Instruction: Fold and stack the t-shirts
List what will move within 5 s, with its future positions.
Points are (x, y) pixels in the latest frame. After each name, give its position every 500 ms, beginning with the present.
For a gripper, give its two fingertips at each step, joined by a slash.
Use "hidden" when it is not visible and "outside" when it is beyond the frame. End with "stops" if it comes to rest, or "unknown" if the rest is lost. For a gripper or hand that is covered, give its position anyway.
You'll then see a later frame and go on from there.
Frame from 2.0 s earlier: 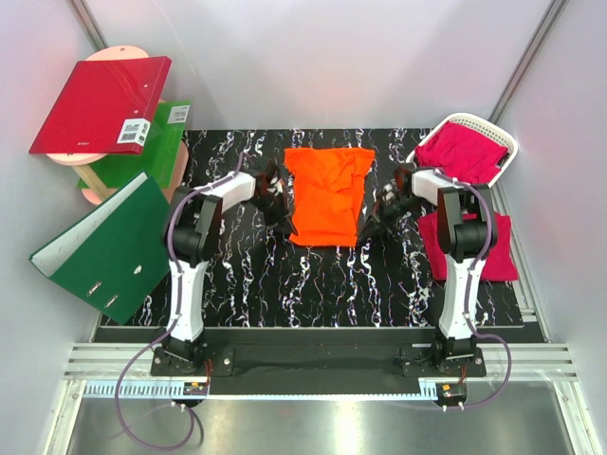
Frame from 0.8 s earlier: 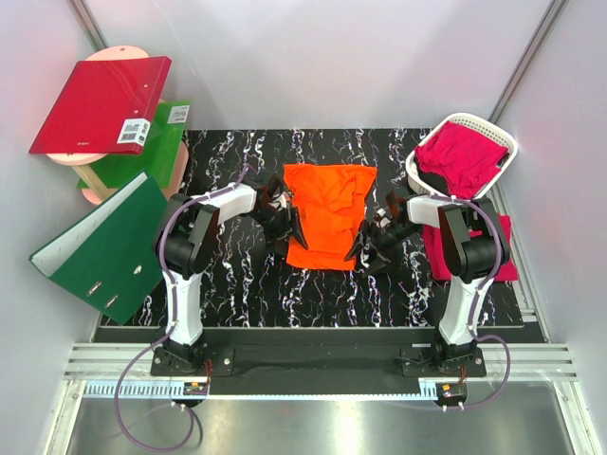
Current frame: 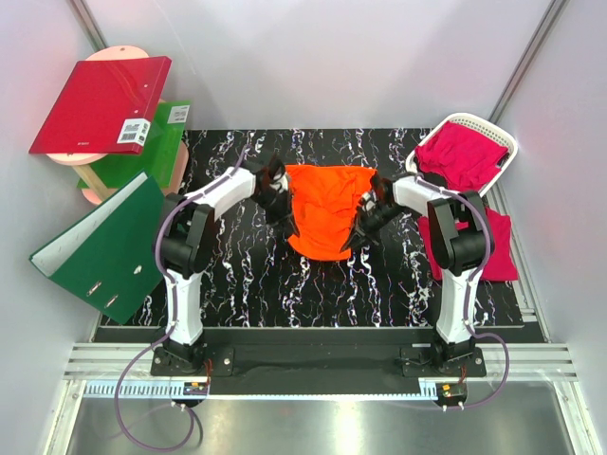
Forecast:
orange t-shirt: (325, 208) (328, 196) (329, 192) (331, 182) (331, 174) (331, 172) (331, 172) (331, 172) (331, 166) (331, 160) (335, 159)
robot's left gripper: (298, 235)/(298, 235) (306, 203)/(306, 203) (310, 186)/(311, 185) (299, 184)/(316, 166) (285, 198)/(303, 181) (286, 224)/(307, 210) (281, 230)/(303, 217) (280, 232)/(302, 219) (277, 235)/(300, 222) (277, 237)/(301, 225) (300, 190)/(320, 174)
robot's right gripper: (343, 253)/(343, 253) (343, 208)/(343, 208) (346, 192)/(346, 192) (348, 181)/(348, 181) (343, 157)/(343, 157) (348, 146)/(364, 164) (354, 131)/(354, 131) (337, 178)/(337, 178) (333, 167)/(333, 167) (330, 155)/(331, 156) (374, 105)/(382, 118)

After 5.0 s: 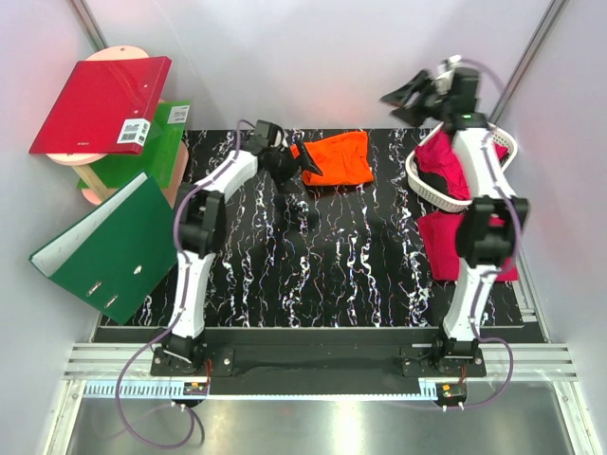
orange t-shirt: (336, 159) (333, 166) (330, 175) (324, 187) (318, 199) (316, 204) stops
robot's left gripper: (302, 191)/(321, 174) (323, 189)/(324, 186) (307, 223)/(307, 223) (274, 227)/(298, 213) (271, 212)/(297, 201) (275, 199)/(300, 187) (289, 201)/(290, 201) (285, 198)/(293, 194) (278, 197)/(302, 184) (280, 197)/(304, 184) (294, 193)/(294, 193)
robot's right gripper: (381, 101)/(390, 114) (415, 118)/(424, 132) (408, 135)/(417, 149) (387, 152)/(394, 164) (340, 187)/(348, 197) (340, 190)/(350, 199) (334, 190)/(335, 191) (334, 196)/(335, 197) (330, 189)/(342, 199) (328, 180)/(339, 189) (333, 190)/(333, 190)

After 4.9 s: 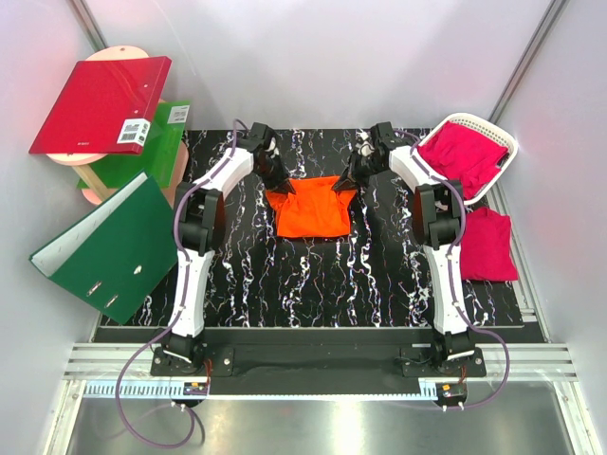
orange t-shirt: (312, 207) (312, 203) (311, 190) (314, 192) (314, 192) (314, 193) (316, 194) (322, 196) stops
robot's left gripper: (294, 193)/(294, 193) (293, 182)/(293, 182) (287, 160)/(288, 160) (279, 187)/(297, 170) (280, 158)/(283, 156) (302, 184)/(302, 184) (299, 187)/(299, 187) (286, 188)/(287, 188) (260, 178)/(284, 165) (258, 209)/(282, 196) (322, 225)/(346, 219)
robot's right gripper: (333, 190)/(333, 190) (334, 185)/(334, 185) (337, 163)/(337, 163) (338, 176)/(342, 178) (346, 137)/(358, 143) (321, 181)/(321, 181) (323, 193)/(323, 193) (338, 188)/(343, 191) (344, 188)/(365, 202) (347, 199)/(369, 213) (388, 167)/(417, 178)

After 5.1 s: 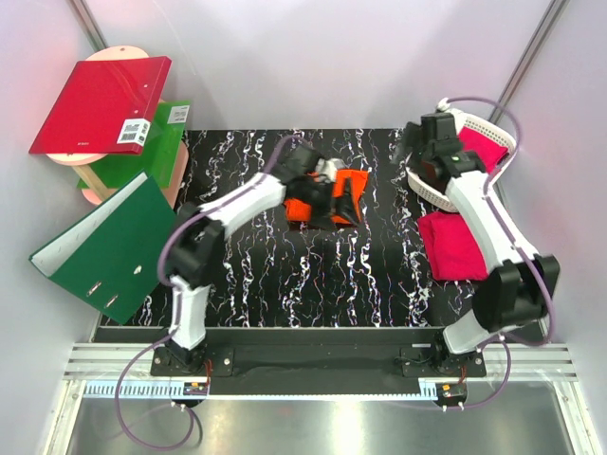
folded magenta t-shirt: (469, 246) (469, 246) (469, 246) (469, 246) (455, 244) (438, 243) (417, 243) (391, 251) stops
robot's left gripper: (336, 229)/(359, 223) (372, 252)/(395, 241) (343, 190)/(361, 174) (279, 138)/(292, 119) (279, 146)/(293, 125) (275, 144)/(288, 123) (270, 146)/(282, 124) (269, 146)/(282, 124) (266, 170)/(282, 150) (259, 204)/(279, 185) (270, 212)/(290, 194)
robot's right gripper: (399, 159)/(430, 171) (433, 202)/(465, 215) (423, 243)/(454, 251) (412, 255)/(442, 257) (443, 261)/(444, 261) (413, 254)/(413, 254) (378, 256)/(378, 256) (334, 262)/(358, 251) (347, 201)/(378, 199) (345, 187)/(365, 202) (341, 188)/(360, 205)

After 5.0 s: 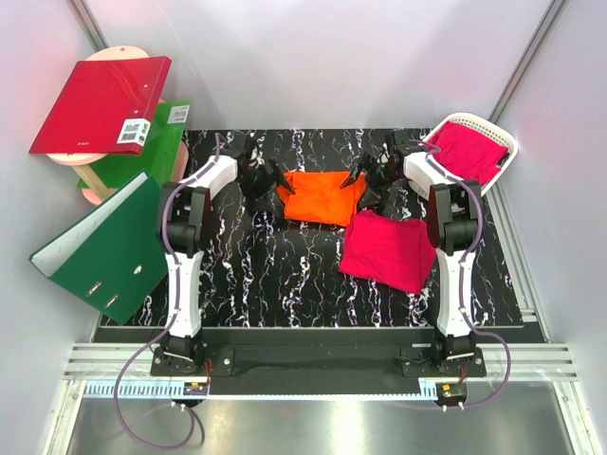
orange t-shirt: (321, 197) (322, 197) (320, 195) (331, 177) (357, 206) (374, 208) (378, 209) (382, 216) (377, 232) (374, 240) (375, 242)
robot's left gripper: (274, 211)/(294, 193) (302, 207)/(306, 203) (303, 202)/(303, 201) (308, 182)/(309, 182) (335, 205)/(336, 205) (360, 204)/(360, 204) (356, 186)/(357, 185) (361, 208)/(362, 208) (356, 228)/(356, 227) (340, 236)/(362, 219) (323, 219)/(343, 200)
robot's right gripper: (342, 188)/(360, 205) (346, 196)/(349, 199) (345, 191)/(345, 191) (354, 173)/(354, 173) (384, 207)/(384, 207) (406, 210)/(406, 210) (405, 183)/(405, 183) (415, 210)/(415, 210) (410, 235)/(410, 235) (407, 251)/(407, 251) (412, 247)/(412, 247)

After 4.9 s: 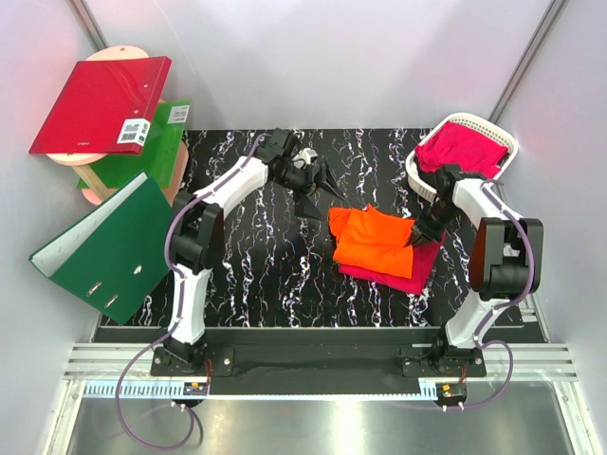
orange t-shirt: (374, 241) (381, 244) (394, 238) (394, 240) (396, 252) (399, 267) stops
folded magenta t-shirt: (389, 252) (399, 259) (411, 260) (411, 263) (412, 270) (413, 279) (410, 277) stops
robot's left gripper: (326, 218)/(345, 200) (324, 221)/(344, 203) (324, 222)/(344, 204) (324, 221)/(344, 202) (325, 223)/(345, 205) (326, 225)/(347, 207) (326, 224)/(347, 207) (352, 215)/(352, 215) (355, 251)/(377, 238) (334, 223)/(354, 207) (329, 218)/(349, 201)
robot's right gripper: (408, 248)/(408, 248) (417, 251)/(417, 251) (422, 244)/(422, 244) (416, 278)/(416, 278) (429, 254)/(429, 254) (424, 297)/(424, 297) (416, 268)/(447, 285) (434, 238)/(443, 244) (414, 268)/(443, 285) (432, 272)/(464, 289) (425, 297)/(430, 300)

